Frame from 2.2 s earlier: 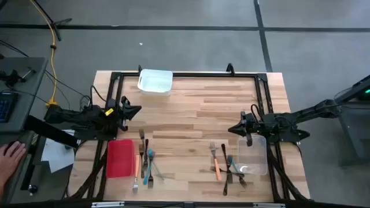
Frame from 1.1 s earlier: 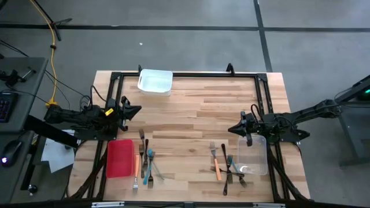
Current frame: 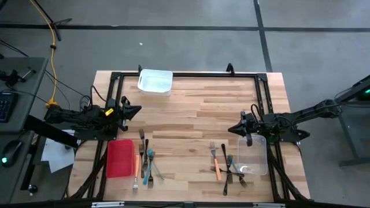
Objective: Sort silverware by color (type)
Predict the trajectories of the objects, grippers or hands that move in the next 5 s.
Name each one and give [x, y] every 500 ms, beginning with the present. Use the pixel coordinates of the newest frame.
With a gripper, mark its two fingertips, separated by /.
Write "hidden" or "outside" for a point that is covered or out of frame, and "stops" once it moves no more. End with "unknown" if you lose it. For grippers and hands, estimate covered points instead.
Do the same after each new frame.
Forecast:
robot's left gripper: [141, 108]/[141, 108] [141, 108]/[141, 108] [141, 108]/[141, 108] [141, 108]/[141, 108] [141, 108]/[141, 108] [141, 108]/[141, 108] [141, 106]/[141, 106] [137, 100]/[137, 100] [151, 106]/[151, 109] [155, 143]/[151, 149] [158, 160]/[153, 165]

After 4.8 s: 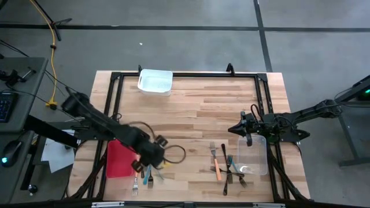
teal-handled fork: [156, 168] hidden hidden hidden [189, 143] [184, 126] [173, 109] [172, 107] [172, 106] [174, 98] [165, 91]
teal-handled fork: [149, 169] [149, 169] [149, 169] [159, 158] [164, 150] stops
teal-handled fork: [150, 169] [150, 169] [150, 169] [155, 168] [158, 168] stops
robot's left gripper: [159, 157]/[154, 162] [156, 163]/[152, 168] [158, 164]/[157, 165] [177, 158]/[177, 158] [193, 145]/[193, 145] [193, 123]/[193, 123] [174, 109]/[174, 109] [175, 107]/[175, 107] [175, 107]/[175, 107] [176, 102]/[176, 102] [162, 67]/[162, 67]
robot's right gripper: [228, 130]/[228, 130] [228, 131]/[228, 130] [228, 131]/[228, 131] [228, 131]/[228, 131] [228, 131]/[228, 131] [228, 131]/[228, 131] [236, 106]/[236, 106] [216, 108]/[216, 108] [202, 115]/[202, 115] stops

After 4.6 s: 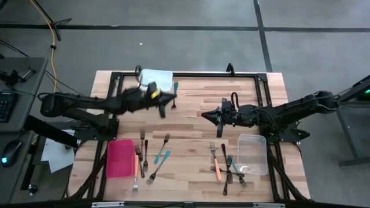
teal-handled fork: [175, 96] [163, 90] [151, 83] [151, 82] [150, 84] stops
robot's left gripper: [177, 94]/[177, 94] [160, 67]/[160, 67] [157, 79]/[157, 79] [155, 80]/[155, 80] [154, 84]/[154, 84] [154, 85]/[155, 86] [154, 84]/[155, 87] [154, 82]/[155, 88] [156, 71]/[158, 76] [165, 61]/[169, 65] [167, 85]/[168, 91]

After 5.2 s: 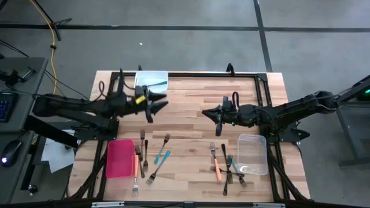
teal-handled fork: [162, 149] [162, 149] [162, 149] [162, 149] [162, 149] [162, 149] hidden hidden [165, 133] [169, 112] [168, 111]
robot's left gripper: [167, 96]/[169, 102] [168, 103]/[169, 111] [168, 103]/[170, 111] [169, 106]/[170, 113] [166, 119]/[168, 125] [164, 142]/[167, 147] [161, 144]/[165, 148] [163, 145]/[163, 145] [170, 130]/[170, 130] [173, 106]/[173, 106] [169, 110]/[169, 110]
robot's right gripper: [202, 112]/[202, 111] [202, 104]/[202, 104] [202, 106]/[202, 106] [201, 107]/[201, 107] [201, 108]/[201, 107] [201, 109]/[201, 109] [201, 110]/[201, 110] [201, 110]/[201, 110] [201, 110]/[201, 110] [201, 112]/[201, 112] [200, 116]/[200, 116]

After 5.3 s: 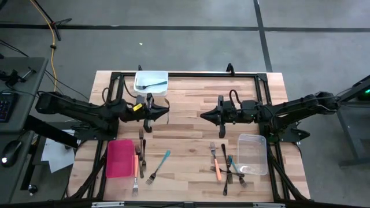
teal-handled fork: [168, 111] [169, 102] [156, 67] [149, 67] [150, 79] [151, 83] [153, 84] [155, 85] stops
robot's left gripper: [169, 110]/[169, 110] [170, 98]/[170, 98] [156, 55]/[156, 55] [151, 69]/[151, 69] [152, 82]/[152, 82] [156, 79]/[156, 79] [157, 81]/[157, 81] [156, 81]/[156, 82] [155, 81]/[156, 84] [154, 81]/[156, 85] [156, 60]/[159, 65]

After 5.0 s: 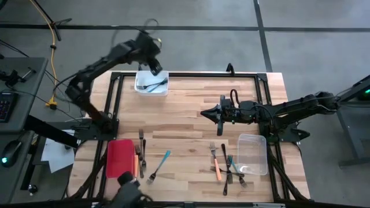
teal-handled fork: [158, 168] [158, 168] [158, 168] [158, 168] [158, 168] [158, 168] [158, 168] [158, 167] [159, 165] [164, 157] [172, 146]
dark metal fork: [144, 155] [144, 155] [144, 155] [144, 155] [144, 155] [144, 155] hidden [144, 155] [144, 155] [144, 152] [143, 147]
robot's left gripper: [156, 60]/[159, 65] [150, 52]/[153, 57] [166, 93]/[166, 99] [169, 103]/[170, 110] [169, 104]/[170, 110] [166, 129]/[166, 136] [158, 165]/[158, 171] [159, 165]/[161, 171] [158, 162]/[159, 165] [160, 162]/[160, 162] [174, 146]/[174, 146]

